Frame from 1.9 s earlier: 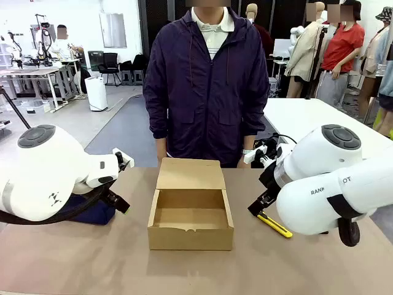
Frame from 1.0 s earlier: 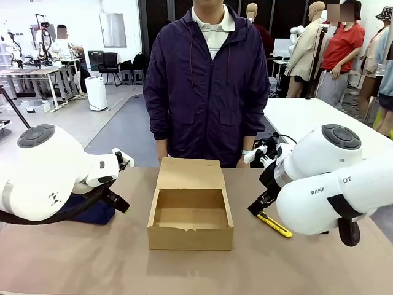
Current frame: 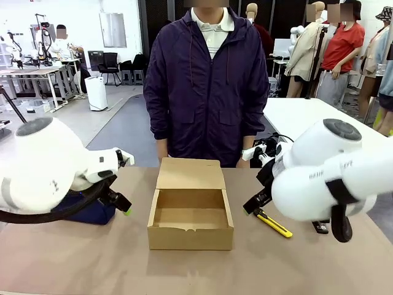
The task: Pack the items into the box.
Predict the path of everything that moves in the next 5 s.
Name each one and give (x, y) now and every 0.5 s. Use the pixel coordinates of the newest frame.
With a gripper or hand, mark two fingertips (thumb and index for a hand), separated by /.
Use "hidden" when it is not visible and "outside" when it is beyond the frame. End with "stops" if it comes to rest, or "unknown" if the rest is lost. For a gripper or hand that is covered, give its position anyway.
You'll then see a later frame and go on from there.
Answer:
hand on the left: (166, 168)/(163, 175) (167, 168)/(163, 174) (169, 168)/(165, 174) (171, 168)/(168, 174) (169, 169)/(165, 175) (161, 170)/(157, 177) (157, 171)/(153, 178) (161, 171)/(157, 178) (164, 171)/(160, 178) (169, 170)/(166, 176) (175, 168)/(171, 174)
hand on the right: (236, 168)/(240, 174) (237, 168)/(240, 174) (234, 166)/(238, 171) (234, 167)/(242, 173) (243, 174)/(260, 188) (242, 182)/(259, 196) (241, 184)/(258, 199) (242, 178)/(256, 192) (242, 172)/(254, 185) (245, 169)/(251, 178) (248, 170)/(251, 176)
robot's left gripper: (129, 213)/(109, 202) (124, 143)/(110, 157) outside/(1, 133) outside outside stops
robot's right gripper: (265, 200)/(245, 212) (278, 173)/(263, 160) (381, 156)/(378, 127) outside outside outside outside (327, 187)/(301, 182) (304, 191)/(278, 197) (305, 198)/(280, 205) (293, 218)/(268, 221)

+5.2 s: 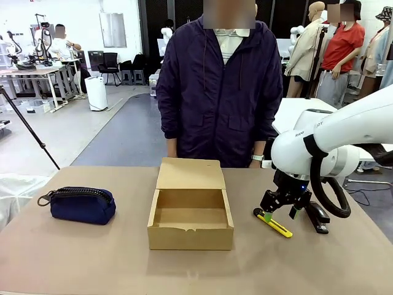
yellow utility knife: (273, 222) (273, 222) (273, 222) (273, 222) (273, 222) (273, 222) (273, 222) (272, 222) (271, 223) (281, 206) (284, 194)
hand on the left: (177, 168)/(173, 174) (171, 168)/(168, 175) (166, 169)/(163, 175) stops
hand on the right: (249, 171)/(252, 177) (243, 170)/(246, 176) (238, 169)/(242, 175) stops
robot's right gripper: (291, 219)/(267, 220) (285, 219)/(264, 223) (280, 217)/(276, 232) (279, 212)/(271, 227) (279, 219)/(267, 235) (281, 221)/(268, 236) (278, 223)/(267, 234) (275, 224)/(270, 228) (275, 225)/(271, 228) (281, 211)/(277, 214) (292, 196)/(289, 199)

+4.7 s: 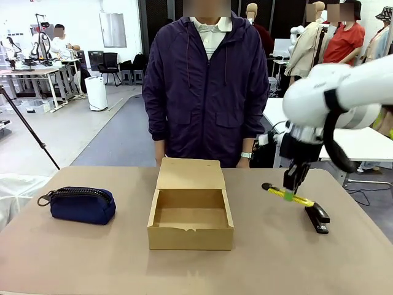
yellow utility knife: (287, 195) (281, 194) (260, 189) (226, 191) (203, 201) (193, 213) (195, 228) stops
robot's right gripper: (291, 196)/(288, 199) (289, 200)/(285, 202) (265, 190)/(263, 194) (228, 190)/(228, 196) (206, 201)/(208, 206) (196, 208)/(197, 213) (197, 206)/(199, 216) (196, 200)/(202, 216) (203, 184)/(212, 196) (270, 142)/(278, 138) (352, 137)/(364, 121)

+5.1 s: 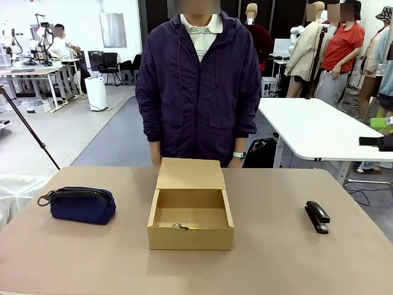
hand on the right: (228, 168)/(232, 175) (225, 167)/(230, 173) (260, 170)/(276, 176) (279, 179)/(304, 186) (282, 183)/(306, 191) (281, 183)/(305, 190) (270, 177)/(289, 185) (244, 160)/(242, 162) (243, 168)/(247, 175) (236, 167)/(240, 174) (237, 168)/(241, 174)
robot's right gripper: (357, 140)/(369, 122) (355, 138)/(366, 120) (355, 138)/(366, 121) (355, 139)/(366, 121) (346, 149)/(350, 135) (332, 167)/(310, 169) (369, 172)/(340, 183) (360, 189)/(332, 196) (341, 218)/(313, 216) (336, 220)/(309, 217) (332, 216)/(306, 214)

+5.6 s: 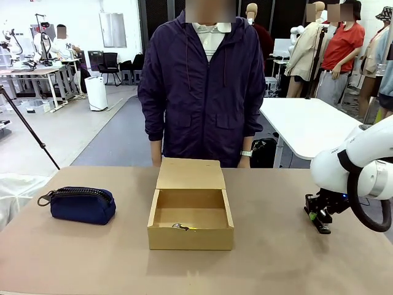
black stapler: (319, 217) (317, 217) (324, 203) (339, 184) (336, 173) (283, 172) (207, 174) (196, 196) (195, 214) (197, 220) (197, 217)
robot's right gripper: (323, 218)/(312, 217) (321, 218)/(312, 218) (327, 204)/(318, 204) (349, 175)/(339, 177) (347, 178)/(337, 180) (272, 156)/(266, 160) (197, 170)/(195, 176) (196, 196)/(196, 203) (195, 212)/(195, 218) (196, 210)/(196, 220) (200, 198)/(199, 216)

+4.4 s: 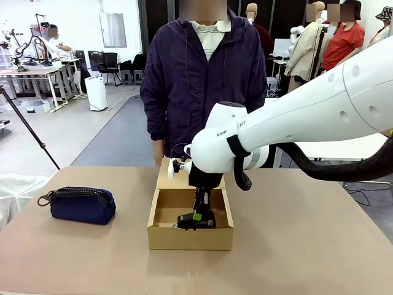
hand on the left: (163, 169)/(160, 175) (163, 169)/(160, 175) (163, 169)/(159, 175) (163, 169)/(159, 175) (162, 166)/(159, 173) (167, 157)/(161, 166) (157, 52)/(165, 41) (189, 167)/(179, 173) (189, 164)/(180, 170) (189, 161)/(182, 167) (189, 159)/(184, 164)
hand on the right: (238, 168)/(242, 174) (238, 168)/(242, 174) (238, 168)/(242, 174) (238, 168)/(241, 175) (238, 167)/(241, 173) (234, 164)/(238, 167) (237, 49)/(244, 39) (200, 168)/(212, 176) (196, 163)/(207, 171) (193, 158)/(201, 166) (190, 154)/(197, 162)
robot's left gripper: outside outside outside outside outside outside outside outside outside (55, 141)/(45, 167) (120, 158)/(105, 179)
robot's right gripper: (196, 211)/(196, 219) (199, 202)/(198, 218) (225, 177)/(223, 190) (329, 172)/(335, 170) (363, 185)/(361, 163) (363, 188)/(361, 166) (364, 187)/(363, 165) (364, 187)/(363, 165) (363, 187)/(363, 165) (308, 172)/(302, 150) (262, 168)/(254, 148)

